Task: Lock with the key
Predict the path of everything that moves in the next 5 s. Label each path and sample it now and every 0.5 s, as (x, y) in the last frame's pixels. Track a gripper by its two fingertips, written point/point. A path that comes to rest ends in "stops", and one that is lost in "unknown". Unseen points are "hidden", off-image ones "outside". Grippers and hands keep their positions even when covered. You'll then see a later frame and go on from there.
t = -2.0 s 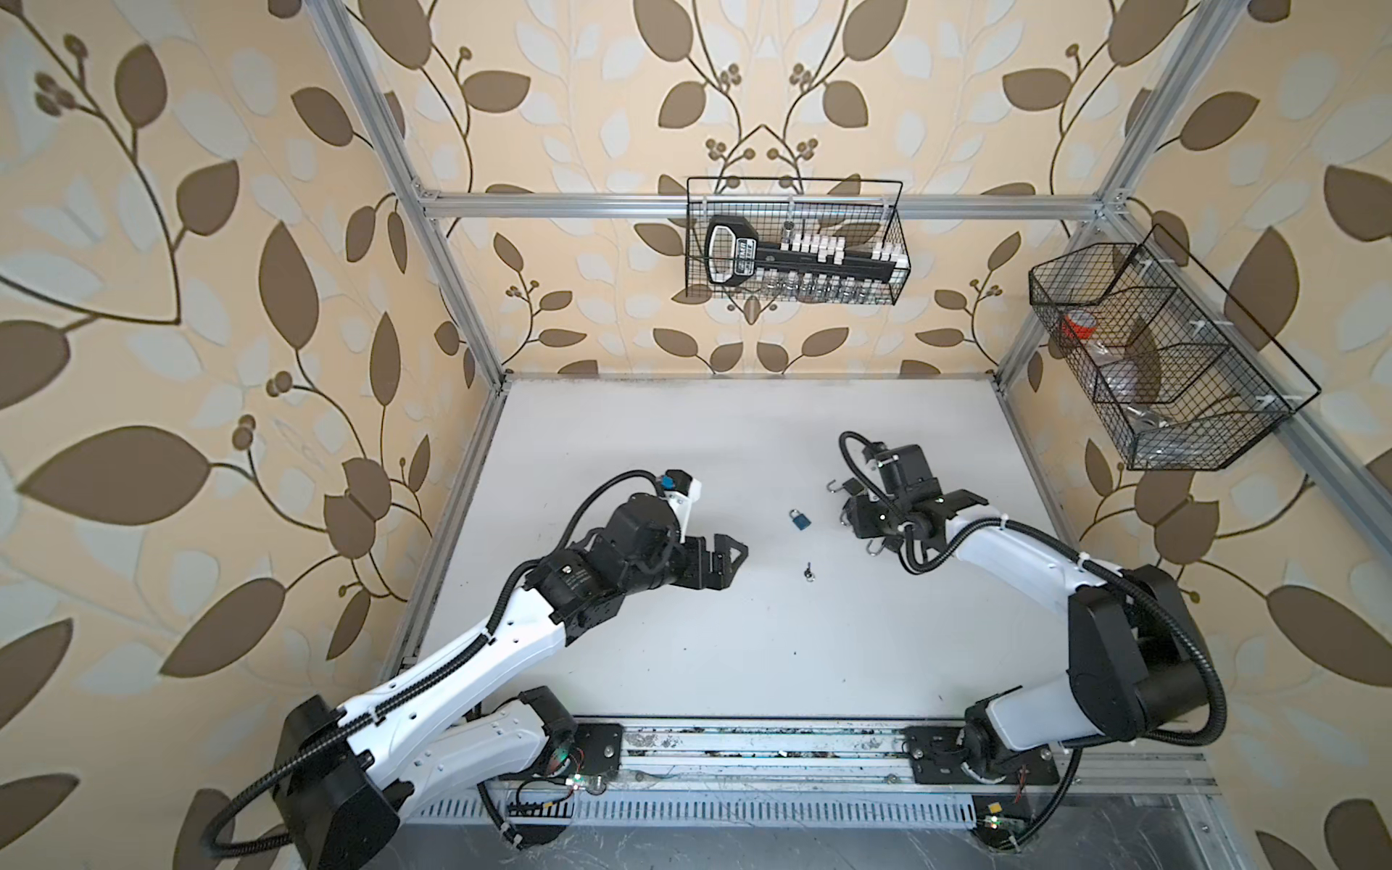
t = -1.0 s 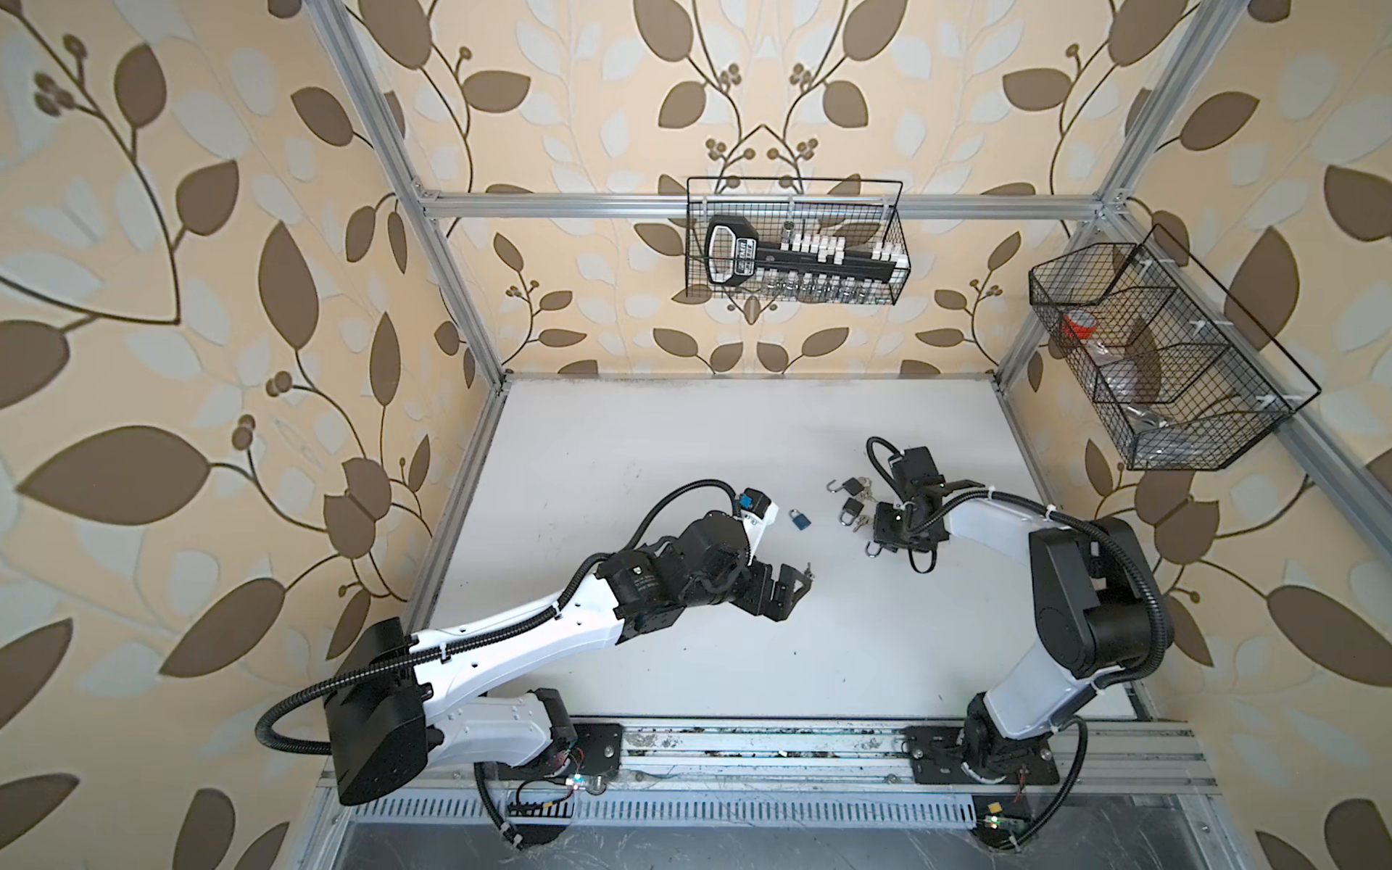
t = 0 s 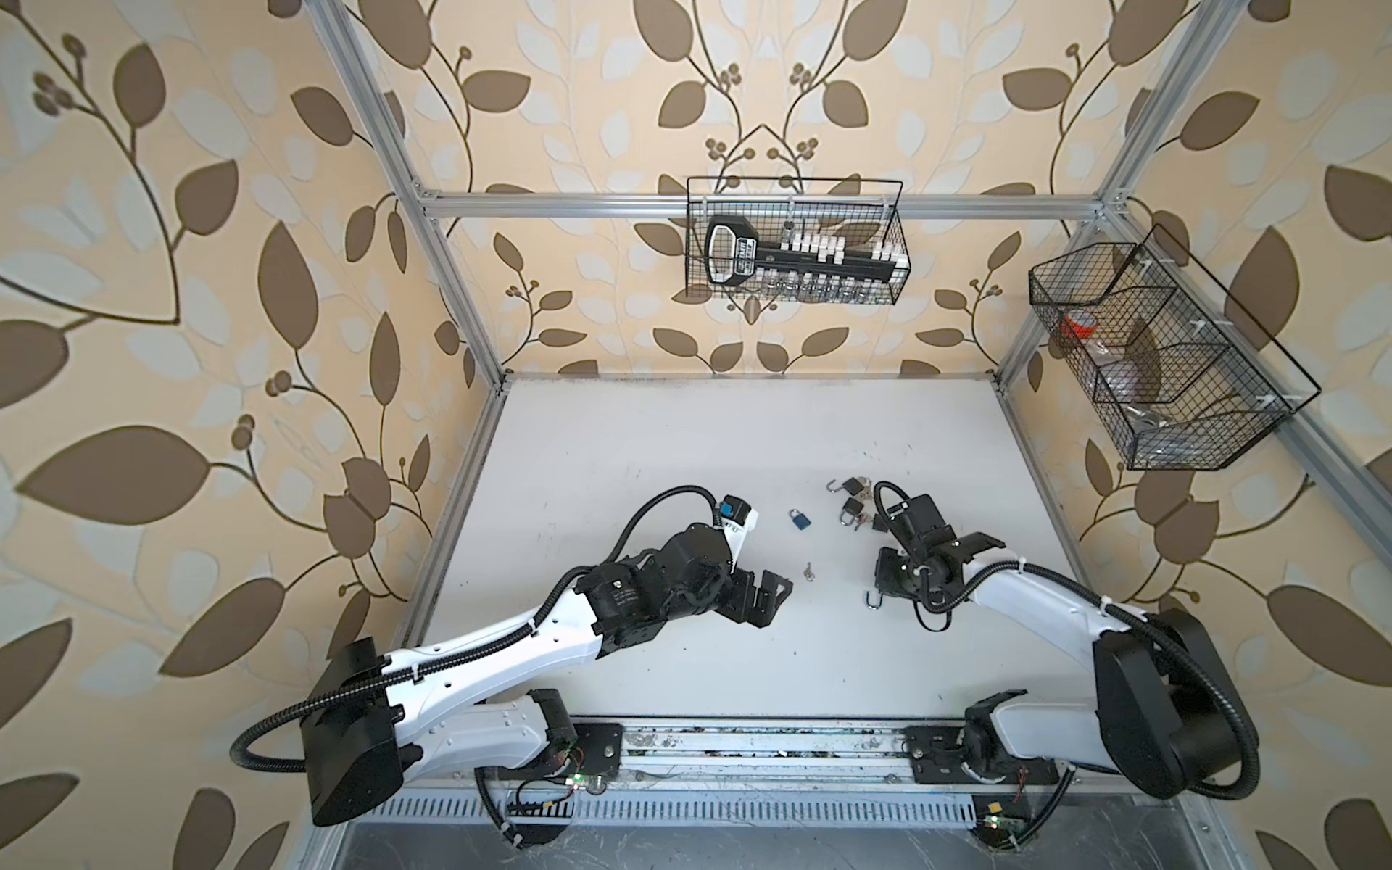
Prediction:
black padlock: (883, 594) (861, 614) (841, 627) (822, 636) (816, 641) (814, 645) hidden hidden (803, 622) (803, 622) hidden
robot's left gripper: (738, 565)/(789, 587) (732, 567)/(783, 589) (713, 564)/(766, 582) (697, 562)/(749, 574) (656, 553)/(706, 548) (646, 553)/(692, 539) (633, 554)/(678, 535) (639, 560)/(683, 543) (684, 583)/(729, 587) stops
robot's right gripper: (881, 580)/(898, 584) (854, 599)/(872, 603) (840, 604)/(866, 609) (812, 619)/(839, 622) (822, 635)/(843, 634) (826, 648)/(828, 648) (792, 638)/(795, 637) (767, 612)/(780, 608) (791, 610)/(821, 602) (790, 616)/(821, 608) (791, 658)/(822, 647)

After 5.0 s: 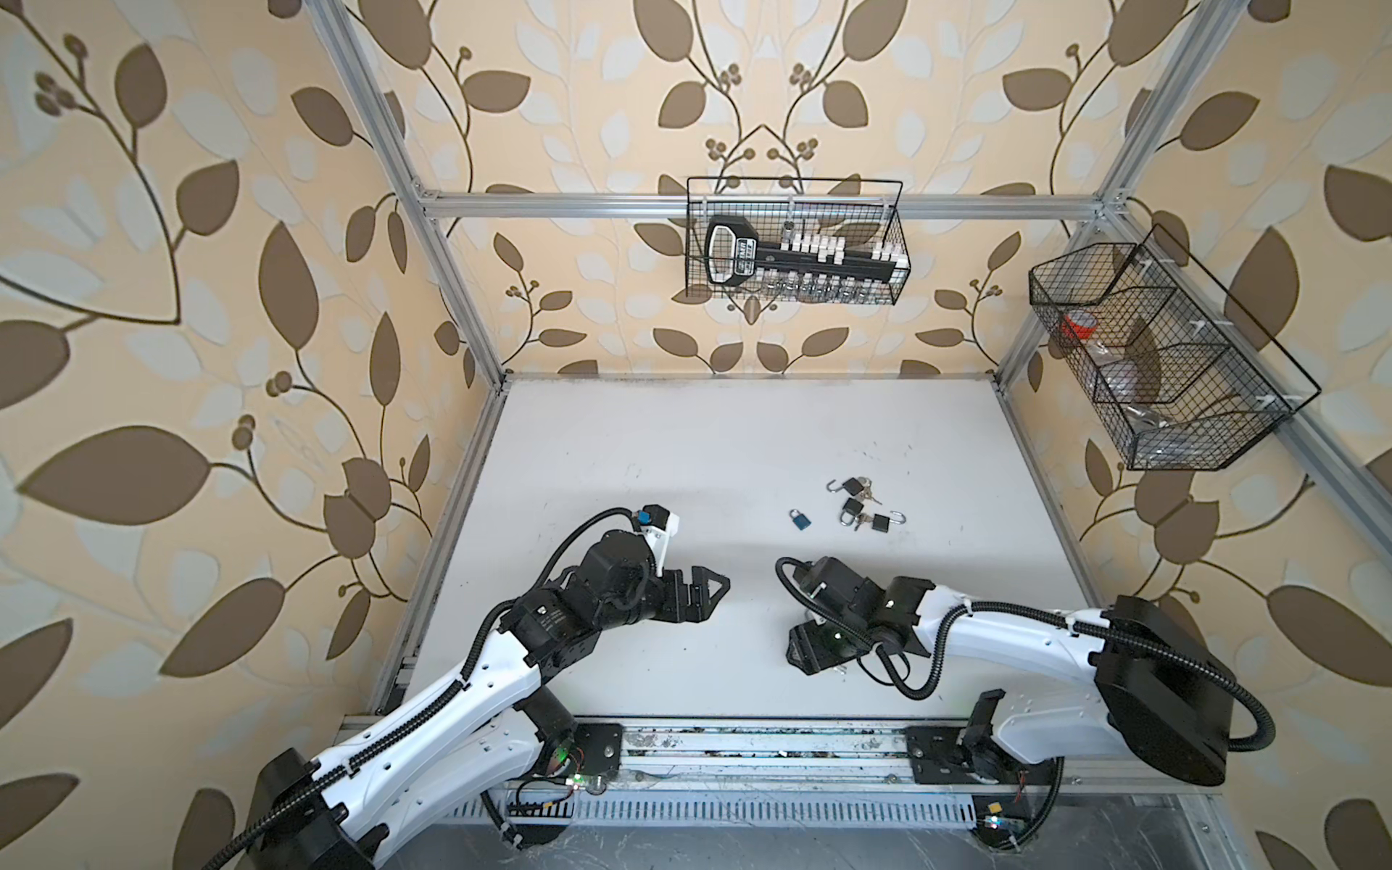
black padlock: hidden hidden hidden (809, 648) (809, 648) (800, 617) (791, 564) (792, 507) (770, 509) stops
silver keys on a ring: hidden hidden hidden (816, 672) (816, 672) hidden hidden (798, 542) (783, 546) stops
robot's left gripper: (680, 581)/(728, 584) (666, 571)/(712, 564) (654, 573)/(695, 554) (654, 574)/(694, 555) (654, 574)/(694, 555) (652, 558)/(692, 541) (672, 522)/(707, 512) (707, 478)/(726, 487) (736, 475)/(749, 489) (769, 489)/(778, 505) (770, 491)/(776, 502)
robot's right gripper: (791, 658)/(822, 647) (791, 638)/(819, 628) (798, 645)/(822, 637) (796, 642)/(817, 636) (798, 640)/(814, 635) (792, 609)/(808, 605) (782, 569)/(796, 560) (786, 523)/(794, 511) (773, 530)/(772, 518) (767, 542)/(764, 530) (778, 529)/(775, 517)

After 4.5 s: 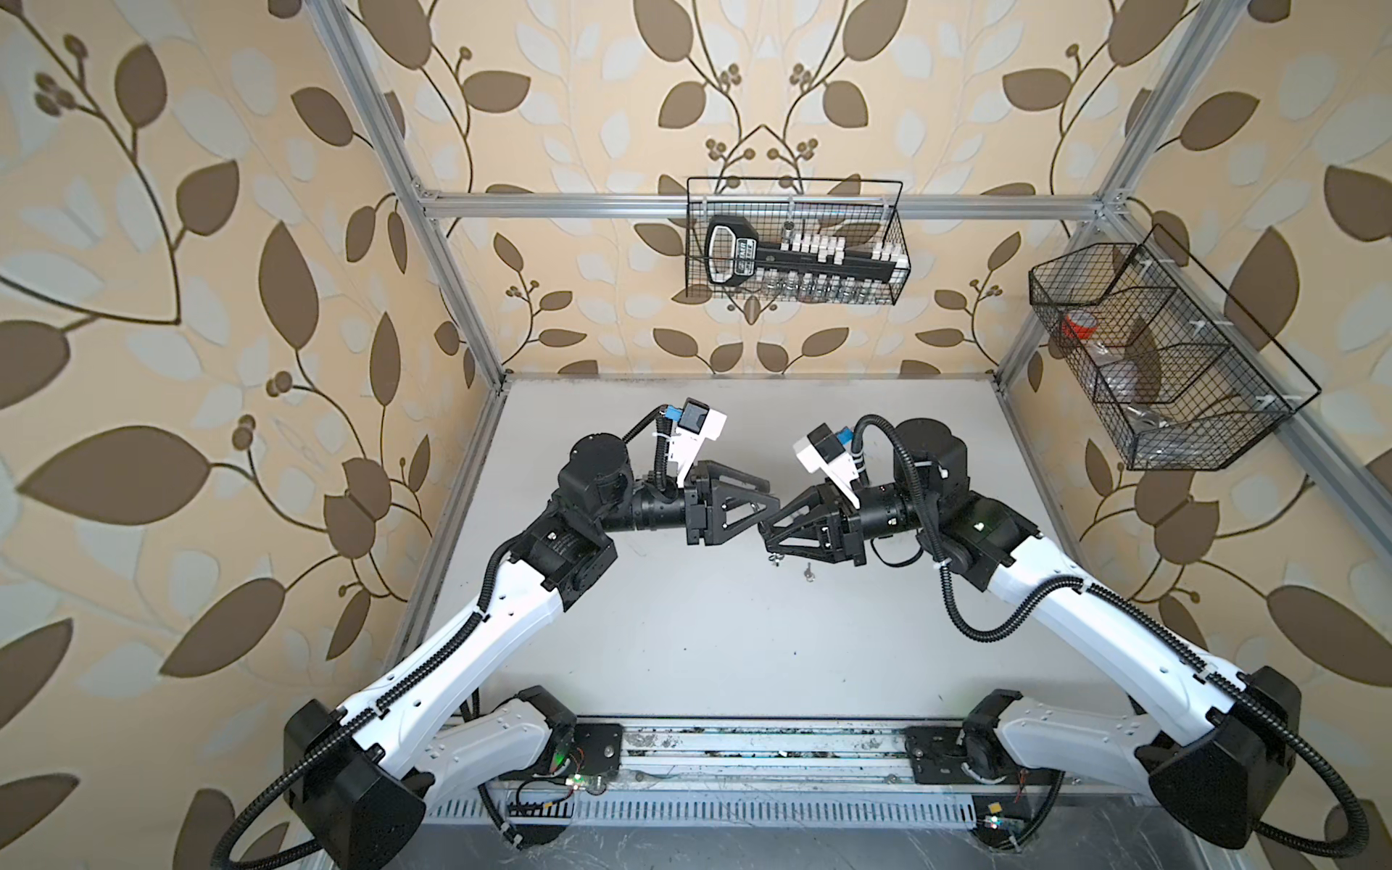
black padlock: (768, 520) (771, 518) (774, 517) (776, 515) (775, 509) (770, 496) (765, 494) (759, 494) stops
robot's left gripper: (769, 489)/(778, 505) (770, 491)/(776, 502) (768, 491)/(772, 498) (768, 491)/(770, 494) (766, 487)/(768, 489) (761, 472)/(763, 473) stops
robot's right gripper: (767, 542)/(764, 530) (778, 529)/(775, 517) (778, 530)/(775, 518) (778, 531)/(775, 519) (784, 533)/(780, 509) (782, 516)/(784, 490) (764, 509)/(768, 493) (765, 505)/(766, 500) (752, 512)/(753, 508) stops

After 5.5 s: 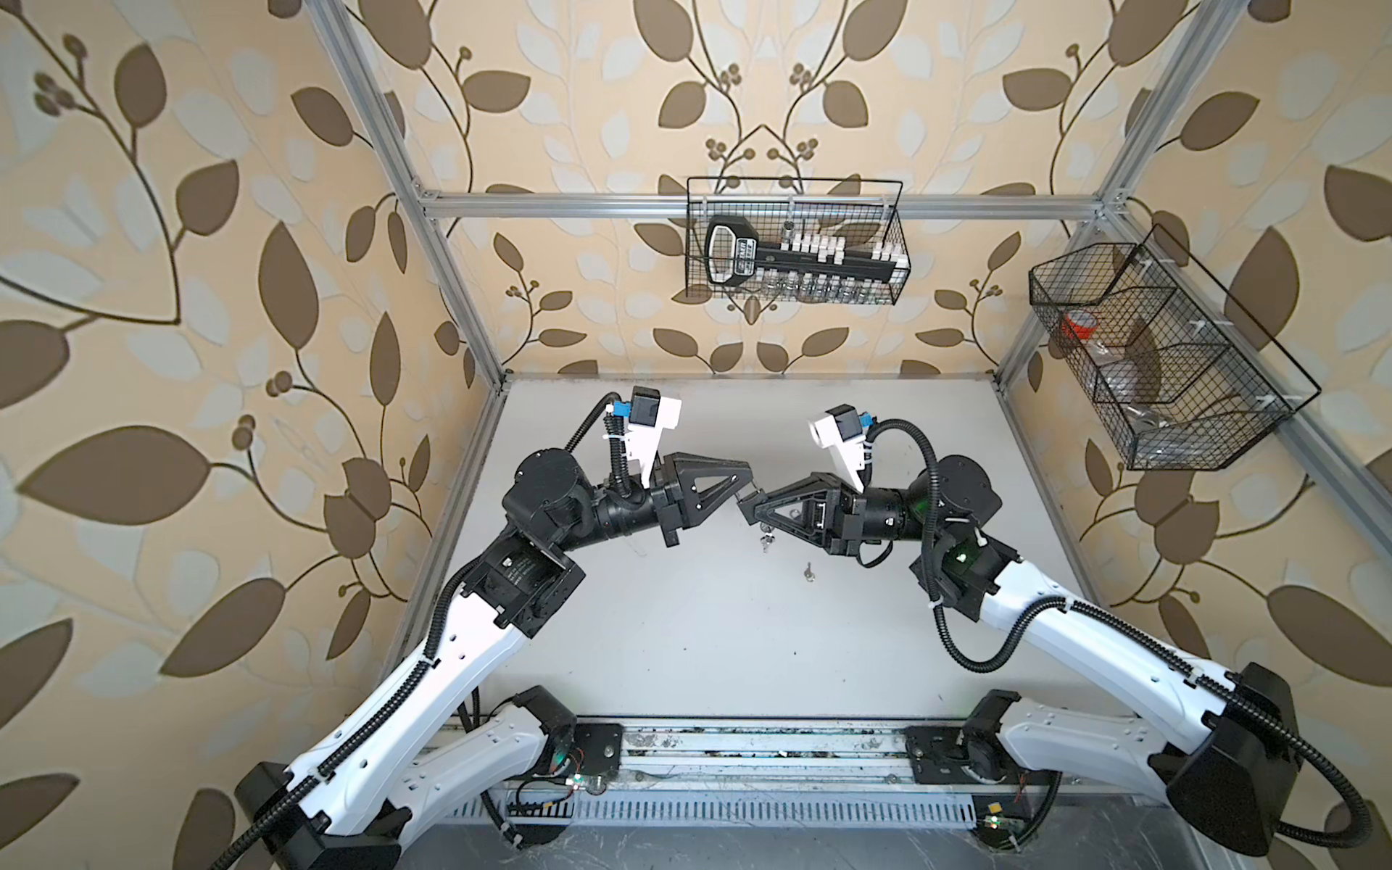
silver keys on a ring: (766, 535) (766, 537) (760, 529) (754, 521) (748, 513) (746, 507) (746, 507) (746, 507) (746, 509) (747, 517) (761, 536)
robot's left gripper: (752, 473)/(753, 475) (756, 476)/(757, 478) (765, 477)/(767, 479) (757, 502)/(759, 504) (736, 468)/(739, 469) (727, 460)/(730, 460) (727, 460)/(730, 460) (727, 460)/(730, 460) (727, 460)/(730, 460) (727, 462)/(730, 462) (717, 467)/(720, 467)
robot's right gripper: (755, 509)/(753, 506) (755, 507)/(755, 504) (760, 500)/(758, 496) (782, 516)/(780, 494) (782, 524)/(796, 500) (740, 527)/(760, 501) (734, 518)/(750, 498) (737, 514)/(747, 501) (738, 511)/(746, 501) (741, 509)/(743, 507) (758, 546)/(759, 544)

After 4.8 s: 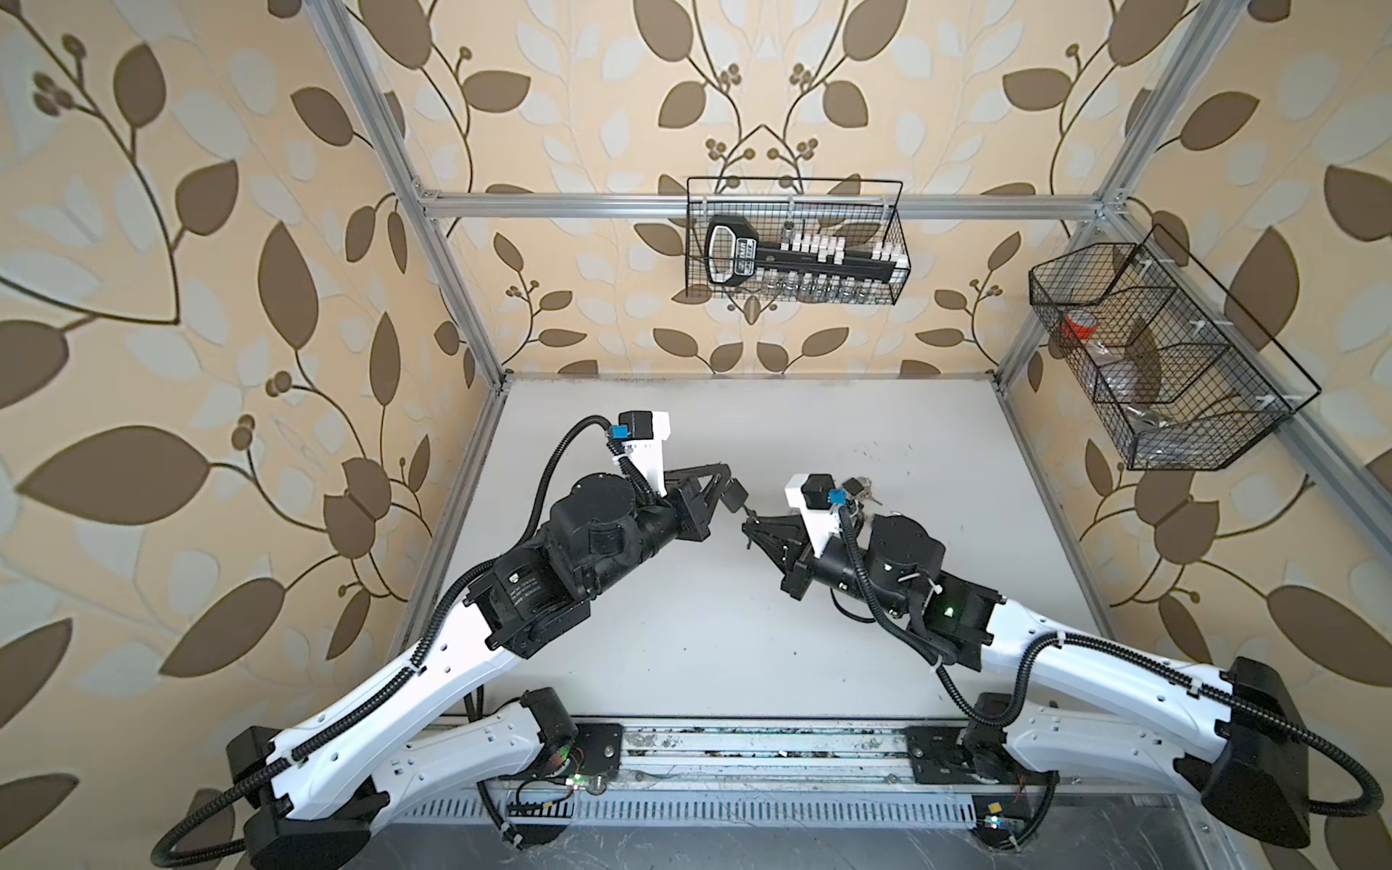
black padlock: (731, 492) (725, 510) (724, 539) (721, 549) (723, 553) (725, 556) (718, 555) (734, 552) (754, 554) stops
silver keys on a ring: (748, 526) (781, 550) (787, 584) (779, 590) stops
robot's left gripper: (724, 469)/(726, 469) (716, 479)/(719, 479) (727, 525)/(730, 525) (717, 528)/(720, 528) (722, 533)/(725, 533) (727, 536)/(730, 536) (710, 532)/(713, 531) (734, 522)/(736, 522) (758, 539)/(760, 538) stops
robot's right gripper: (745, 525)/(747, 523) (777, 552)/(779, 550) (789, 582)/(791, 581) (769, 583)/(771, 582) (774, 580)/(777, 579) (774, 579)/(782, 576) (777, 558)/(793, 553) (756, 550)/(784, 528) (746, 563)/(774, 543) (746, 568)/(767, 554) (749, 564)/(762, 555)

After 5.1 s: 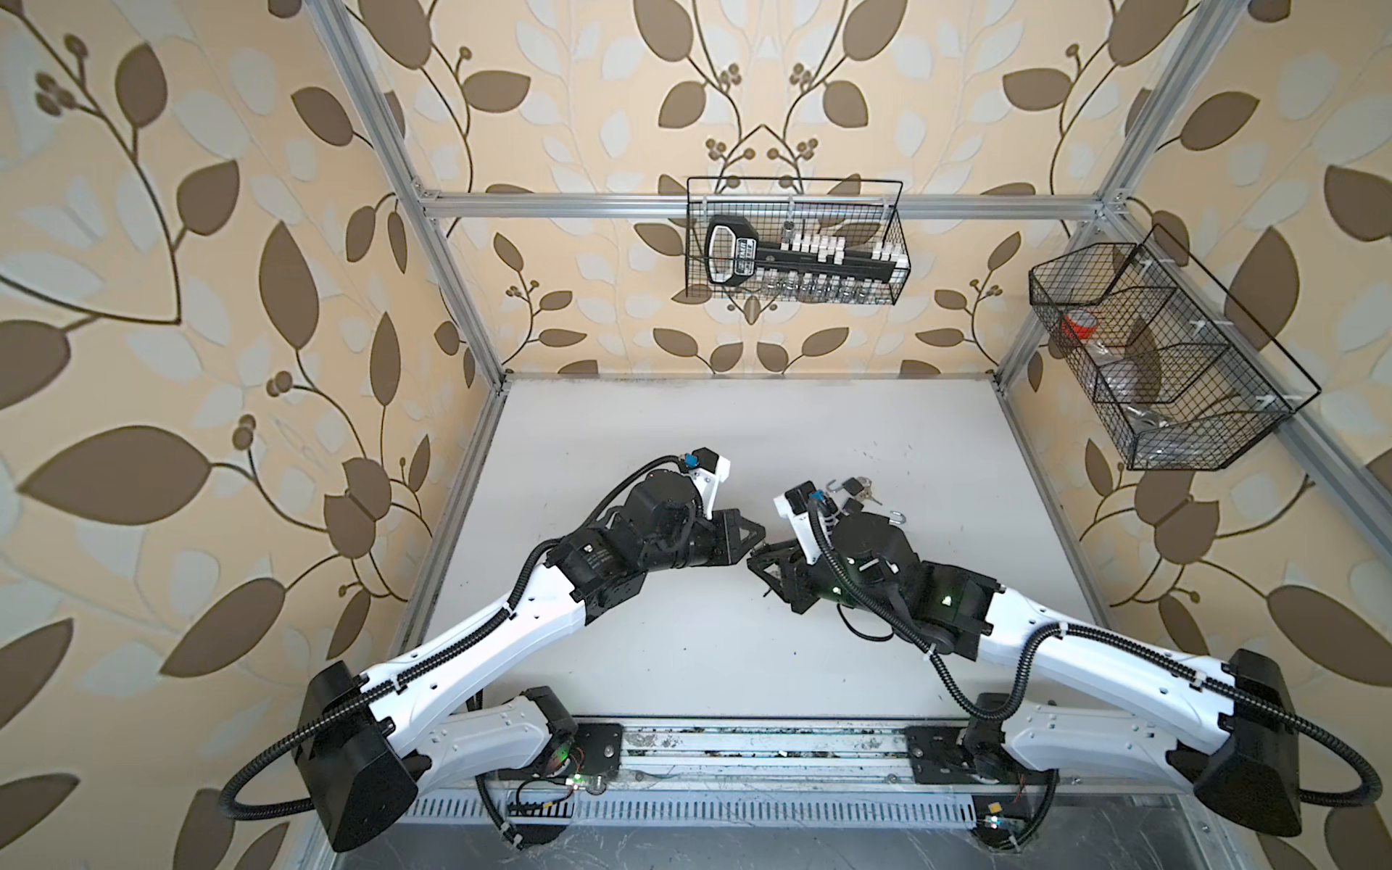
black padlock: (759, 552) (808, 530) (789, 532) (780, 529) (779, 531) (776, 531) (774, 533) hidden hidden hidden hidden
robot's left gripper: (761, 533)/(764, 533) (700, 521)/(749, 517) (656, 541)/(702, 523) (641, 549)/(677, 519) (641, 549)/(678, 520) (641, 550)/(678, 520) (642, 550)/(678, 520) (643, 539)/(687, 518) (733, 535)/(785, 544) (769, 543)/(821, 565) (770, 544)/(822, 567)
robot's right gripper: (751, 562)/(764, 553) (804, 538)/(818, 533) (782, 542)/(794, 533) (779, 536)/(791, 529) (775, 537)/(787, 530) (771, 539)/(783, 531) (766, 540)/(783, 530) (788, 496)/(808, 486) (888, 504)/(913, 510) stops

